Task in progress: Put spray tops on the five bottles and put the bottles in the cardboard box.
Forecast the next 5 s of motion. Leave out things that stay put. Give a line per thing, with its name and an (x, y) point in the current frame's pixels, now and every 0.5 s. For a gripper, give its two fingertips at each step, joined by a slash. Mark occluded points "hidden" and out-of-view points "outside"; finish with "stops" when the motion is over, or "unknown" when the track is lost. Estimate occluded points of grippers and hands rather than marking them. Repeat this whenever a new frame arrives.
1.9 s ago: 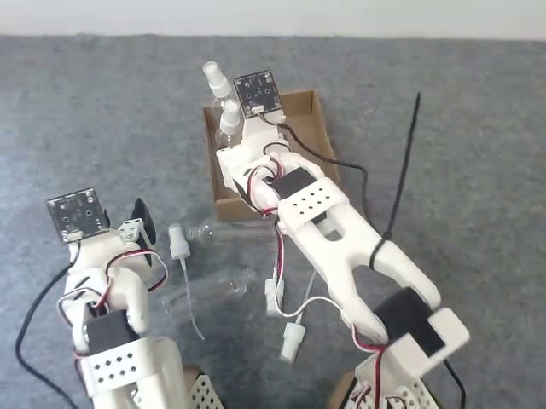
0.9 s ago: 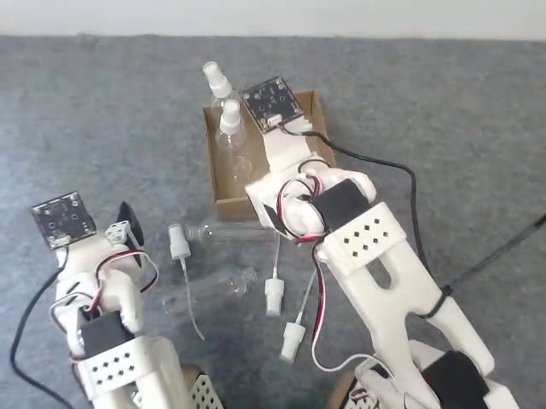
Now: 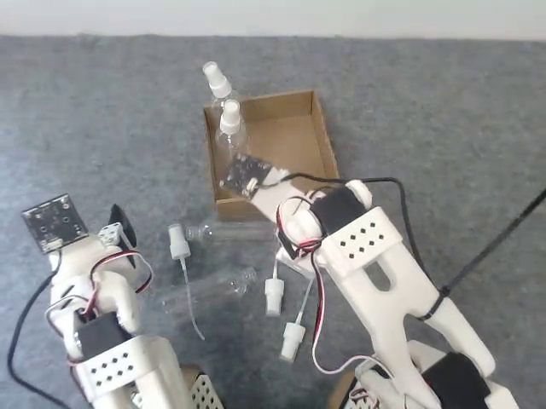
clear plastic bottle: hidden hidden hidden hidden (326, 227) (327, 229) (328, 232) (333, 229) (364, 222) (402, 226) (404, 232)
white spray top with tube: (299, 320) (299, 320) (299, 320) (299, 320) (299, 320) (305, 322) (311, 324) stops
right gripper: (292, 251)/(319, 210) (303, 257)/(318, 212) (309, 256)/(320, 211) (310, 255)/(319, 210) (313, 257)/(319, 212) (317, 256)/(321, 213) (320, 254)/(323, 214) (320, 250)/(328, 211) (339, 247)/(364, 210) (367, 257)/(407, 222) (370, 263)/(410, 229)

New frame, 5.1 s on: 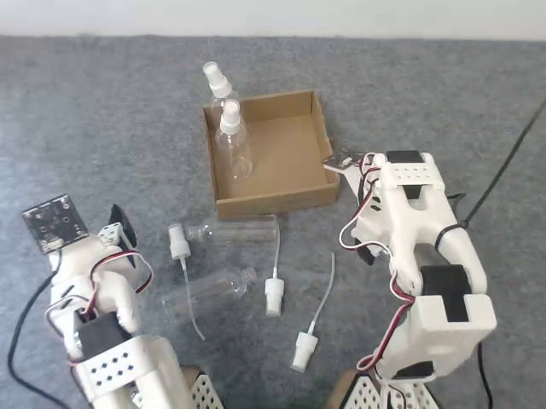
clear plastic bottle: (404, 233) (405, 235) (405, 235) (405, 235) (400, 225) (391, 217) (390, 224) (404, 236) (434, 233) stops
left gripper: (80, 219)/(114, 204) (80, 219)/(114, 204) (80, 219)/(114, 204) (80, 219)/(114, 204) (80, 219)/(114, 204) (80, 219)/(114, 204) (85, 216)/(120, 203) (96, 212)/(132, 199) (150, 204)/(193, 204) (224, 232)/(256, 251) (246, 258)/(277, 281)
right gripper: (371, 264)/(411, 230) (372, 268)/(412, 233) (371, 268)/(412, 233) (372, 269)/(412, 233) (366, 258)/(407, 223) (357, 242)/(399, 211) (354, 233)/(400, 210) (367, 226)/(418, 216) (404, 215)/(456, 218) (409, 213)/(460, 219) (409, 213)/(460, 219)

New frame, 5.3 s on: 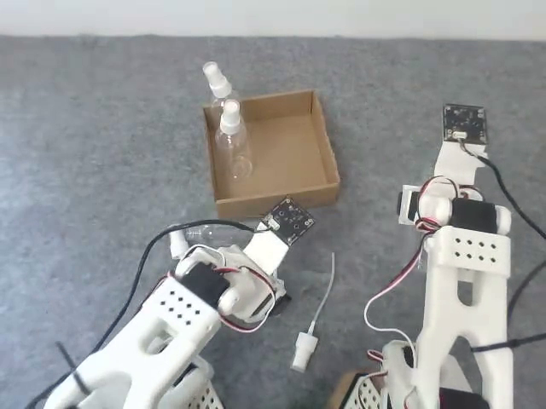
white spray top with tube: (275, 276) hidden hidden (274, 277) (273, 276) (272, 275) (269, 274) (267, 268) (266, 280) (264, 276) (255, 248)
left gripper: (258, 274)/(290, 299) (252, 279)/(282, 303) (248, 280)/(275, 300) (244, 280)/(269, 297) (242, 280)/(267, 299) (241, 281)/(265, 303) (243, 281)/(264, 298) (244, 279)/(256, 291) (240, 287)/(250, 300) (235, 285)/(245, 298) (219, 266)/(232, 280)

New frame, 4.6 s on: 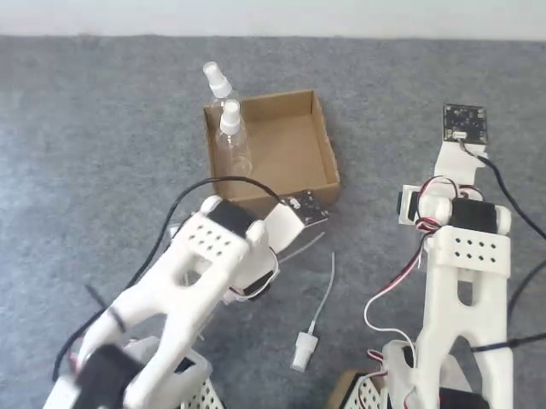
white spray top with tube: (264, 274) (253, 242) (169, 168) (117, 191) (75, 214) (75, 230) (86, 239) (95, 244) stops
left gripper: (234, 284)/(244, 297) (216, 262)/(229, 275) (145, 196)/(163, 204) (110, 216)/(128, 213) (82, 236)/(100, 223) (85, 246)/(100, 233) (90, 253)/(114, 230) (80, 249)/(115, 224) (63, 240)/(98, 232) (58, 228)/(89, 238) (69, 214)/(92, 237)

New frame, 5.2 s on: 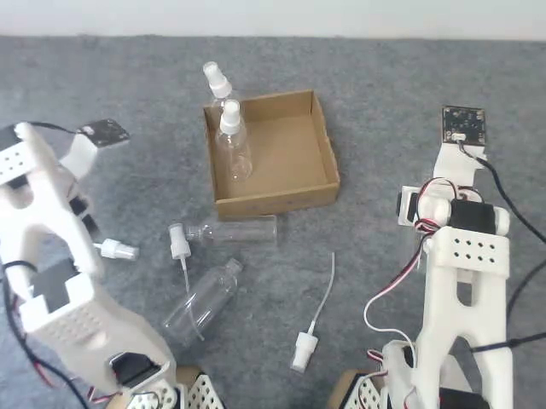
clear plastic bottle: (438, 231) (438, 231) (438, 231) (437, 232) (436, 232) (435, 231) (427, 230) (409, 222) (388, 211) (382, 211) (358, 210)
white spray top with tube: (97, 245) (97, 245) (98, 244) (100, 242) (101, 241) (98, 241) (86, 239) (66, 210) hidden hidden (117, 149)
left gripper: (75, 210)/(94, 238) (88, 220)/(100, 256) (99, 222)/(109, 253) (109, 225)/(117, 250) (118, 227)/(125, 247) (113, 226)/(121, 247) (102, 224)/(109, 245) (80, 202)/(90, 223) (70, 183)/(87, 198) (91, 161)/(110, 166) (100, 132)/(127, 127)
right gripper: (409, 213)/(461, 219) (409, 213)/(461, 219) (409, 213)/(460, 219) (408, 213)/(459, 218) (407, 213)/(458, 218) (405, 213)/(457, 217) (398, 210)/(449, 214) (380, 204)/(431, 204) (357, 198)/(407, 191) (353, 197)/(400, 189) (325, 196)/(369, 186)

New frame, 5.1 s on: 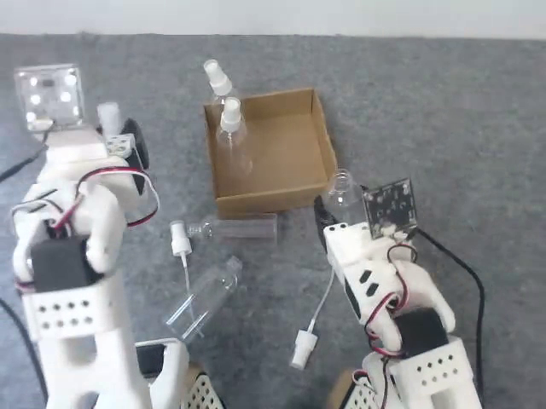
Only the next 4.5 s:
clear plastic bottle: (352, 210) (330, 222) (308, 238) (288, 252) (284, 255) stops
white spray top with tube: (117, 149) (149, 138) (171, 147) (197, 169) (224, 189) (253, 210) (270, 220) (275, 245) stops
left gripper: (102, 125)/(130, 118) (124, 109)/(157, 99) (134, 117)/(171, 105) (159, 143)/(197, 133) (189, 159)/(229, 156) (228, 173)/(266, 178) (250, 182)/(286, 191) (241, 172)/(284, 188) (230, 176)/(269, 188) (222, 180)/(258, 189)
right gripper: (318, 196)/(362, 185) (298, 207)/(339, 192) (276, 226)/(312, 207) (258, 244)/(289, 219) (253, 248)/(284, 222) stops

